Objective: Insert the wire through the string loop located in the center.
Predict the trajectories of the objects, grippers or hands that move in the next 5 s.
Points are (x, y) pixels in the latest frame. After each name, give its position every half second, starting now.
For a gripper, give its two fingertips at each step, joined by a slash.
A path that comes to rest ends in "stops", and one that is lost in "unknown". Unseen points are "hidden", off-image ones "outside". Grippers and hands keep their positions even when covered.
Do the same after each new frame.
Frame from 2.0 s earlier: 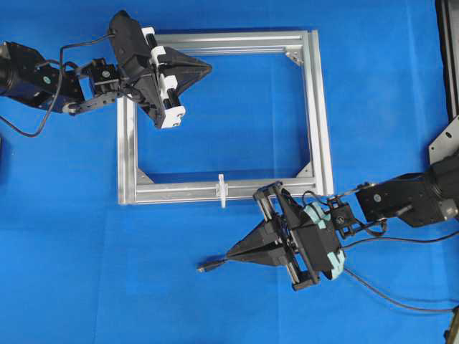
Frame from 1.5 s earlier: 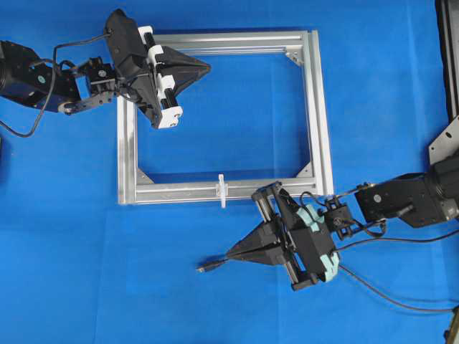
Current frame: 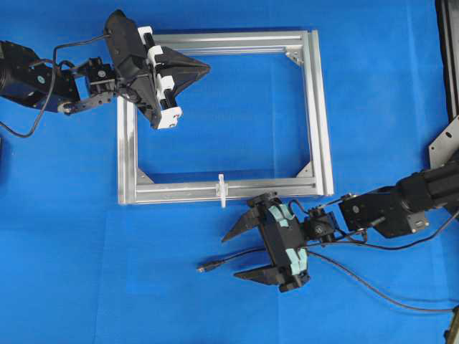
black wire with plug: (331, 262) (331, 262) (330, 259) (330, 257) (330, 252) (330, 251) (330, 251) (330, 251) (330, 251) (332, 250) (346, 242)
robot's right gripper: (238, 277)/(227, 240) (236, 271)/(228, 243) (232, 257)/(231, 256) (233, 257)/(232, 255) (235, 255)/(235, 254) (237, 255)/(236, 254) (237, 255)/(236, 254) (237, 256)/(236, 254) (237, 255)/(236, 254) (236, 255)/(236, 254) (252, 250)/(251, 249)

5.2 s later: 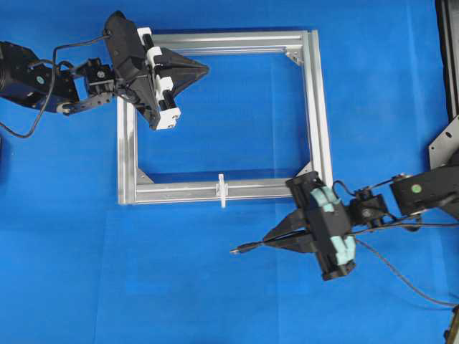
black wire with plug: (351, 239) (360, 234) (356, 212) (354, 203) (354, 202) (354, 201) (354, 201) (354, 201) (354, 201) (354, 201) (345, 203)
robot's right gripper: (269, 245)/(268, 243) (283, 238)/(283, 237) (274, 204)/(273, 202) (271, 190)/(271, 189) (271, 190)/(271, 189) (271, 190)/(271, 188) (271, 190)/(271, 189) (271, 190)/(271, 189) (271, 190)/(271, 188) (271, 190)/(271, 189) (260, 191)/(260, 190)

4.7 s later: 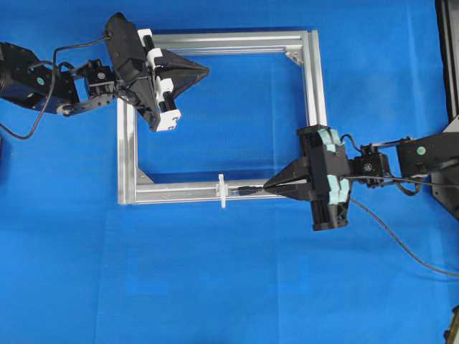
black wire with plug: (354, 201) (337, 206) (328, 209) stops
robot's left gripper: (208, 69)/(209, 72) (207, 69)/(209, 72) (207, 70)/(208, 73) (205, 76)/(206, 79) (212, 154)/(212, 158) (212, 175)/(212, 179) (217, 168)/(214, 218) (216, 173)/(214, 220) stops
robot's right gripper: (270, 190)/(270, 189) (245, 193)/(245, 192) (231, 194)/(231, 193) stops

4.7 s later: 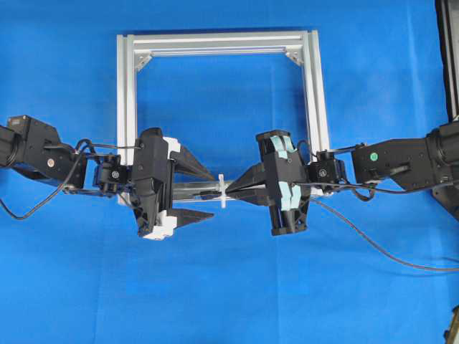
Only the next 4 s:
black wire with plug: (328, 209) (328, 207) (328, 206) (322, 210) (308, 220) (277, 227) (267, 229) (272, 230) (273, 231)
robot's left gripper: (215, 174)/(213, 220) (215, 177)/(214, 213) (215, 188)/(215, 195) (215, 187)/(215, 194) (184, 184)/(184, 191) (121, 185)/(120, 192) (102, 185)/(101, 192) (103, 179)/(100, 198) (105, 157)/(101, 200)
robot's right gripper: (231, 195)/(231, 193) (231, 194)/(231, 193) (231, 193)/(231, 192) (233, 216)/(229, 172) (235, 217)/(231, 170) stops

